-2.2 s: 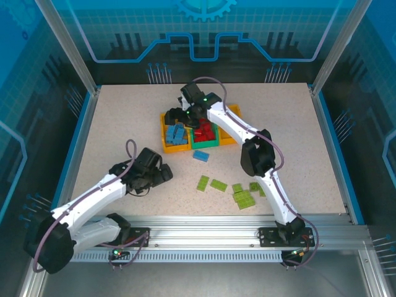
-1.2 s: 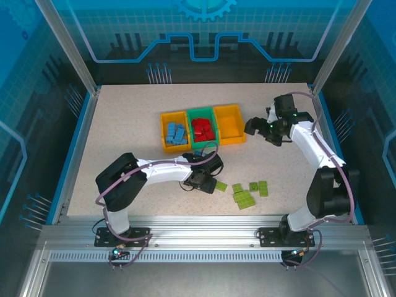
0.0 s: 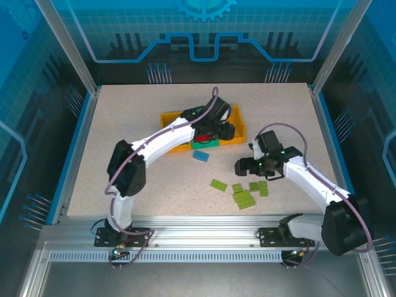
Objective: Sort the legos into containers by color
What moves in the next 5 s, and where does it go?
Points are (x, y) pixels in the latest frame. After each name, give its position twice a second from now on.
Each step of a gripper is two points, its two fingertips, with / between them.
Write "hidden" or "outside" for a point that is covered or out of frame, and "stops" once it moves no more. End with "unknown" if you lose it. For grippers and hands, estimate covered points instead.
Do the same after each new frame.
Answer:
long green lego brick: (218, 185) (218, 185) (218, 185) hidden hidden hidden (228, 129) stops
robot's left gripper: (224, 133)/(230, 134) (223, 127)/(231, 127) (218, 127)/(236, 123) (180, 129)/(196, 119) (164, 149)/(181, 139) (170, 166)/(190, 160) (185, 167)/(206, 164) (191, 166)/(211, 160) (190, 168)/(208, 157) stops
robot's right gripper: (238, 170)/(257, 170) (227, 185)/(244, 180) (217, 190)/(231, 179) (216, 192)/(223, 185) (213, 168)/(218, 164) (223, 126)/(229, 126) (225, 126)/(237, 125) (228, 130)/(243, 129) (234, 137)/(250, 137) (237, 137)/(253, 138) (237, 138)/(252, 139)

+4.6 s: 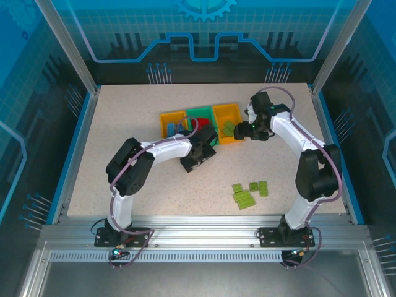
robot's left gripper: (191, 167)/(208, 156) (189, 168)/(208, 159) (187, 161)/(208, 160) (189, 157)/(209, 160) (192, 155)/(208, 158) (190, 158)/(203, 160) (171, 139)/(184, 138) (162, 128)/(177, 126) (157, 133)/(178, 128) (157, 140)/(178, 134) (155, 150)/(176, 144)
robot's right gripper: (238, 137)/(253, 138) (237, 138)/(252, 139) (237, 140)/(252, 141) (238, 140)/(254, 141) (242, 146)/(258, 147) (251, 158)/(268, 161) (253, 169)/(270, 172) (253, 176)/(270, 179) (247, 187)/(262, 188) (250, 188)/(259, 188) (250, 178)/(256, 178)

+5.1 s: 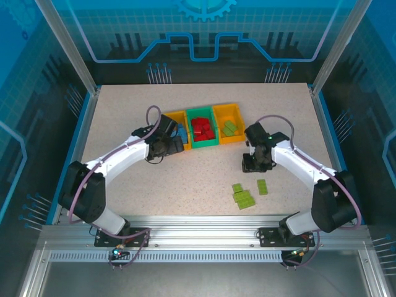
small green lego brick: (237, 188) (237, 188) (237, 188) (237, 188) hidden hidden hidden hidden (220, 118) stops
long green lego brick: (241, 196) (241, 196) (241, 196) (241, 196) (241, 196) (241, 197) (241, 197) (241, 197) (241, 197) (241, 197) (238, 187)
robot's left gripper: (156, 153)/(177, 147) (172, 170)/(194, 167) (176, 176)/(197, 173) (170, 181)/(191, 177) (166, 184)/(187, 179) stops
robot's right gripper: (247, 170)/(254, 169) (230, 130)/(236, 131) (223, 123)/(239, 126) (232, 175)/(248, 174) (232, 192)/(244, 189) (229, 177)/(236, 176) (227, 129)/(234, 129) (225, 132)/(243, 132) (232, 190)/(252, 186) (231, 202)/(251, 197) (232, 194)/(245, 191)

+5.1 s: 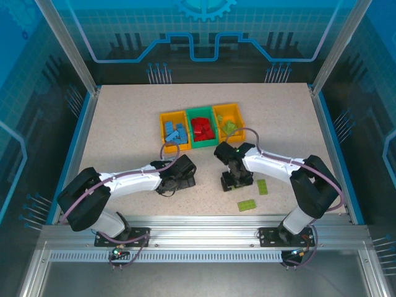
long green lego brick: (238, 184) (235, 161) (233, 138) (233, 124) (233, 124) (233, 124) hidden hidden (233, 124) stops
long green lego brick: (247, 205) (247, 205) (247, 205) (247, 205) (247, 205) (243, 185) (233, 137) (231, 127) stops
robot's right gripper: (229, 188)/(242, 185) (226, 131)/(238, 131) (220, 120)/(238, 121) (231, 174)/(253, 171) (238, 204)/(260, 201) (238, 205)/(251, 202) (224, 139)/(236, 139) (218, 121)/(235, 122) (236, 148)/(257, 148) (251, 187)/(271, 189) (252, 187)/(258, 187)

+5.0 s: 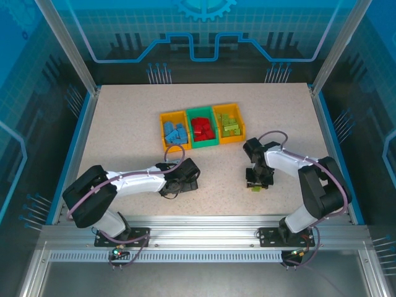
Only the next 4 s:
long green lego brick: (256, 184) (232, 126) (227, 122) stops
robot's left gripper: (170, 188)/(191, 184) (170, 188)/(191, 184) (170, 188)/(191, 183) (163, 180)/(185, 175) (122, 163)/(145, 156) (117, 149)/(140, 145) (124, 144)/(144, 142) (127, 140)/(147, 139) (127, 140)/(147, 139)
robot's right gripper: (252, 187)/(258, 187) (228, 132)/(234, 132) (222, 120)/(237, 121) (244, 128)/(266, 127) (262, 147)/(284, 147) (258, 140)/(279, 138) stops

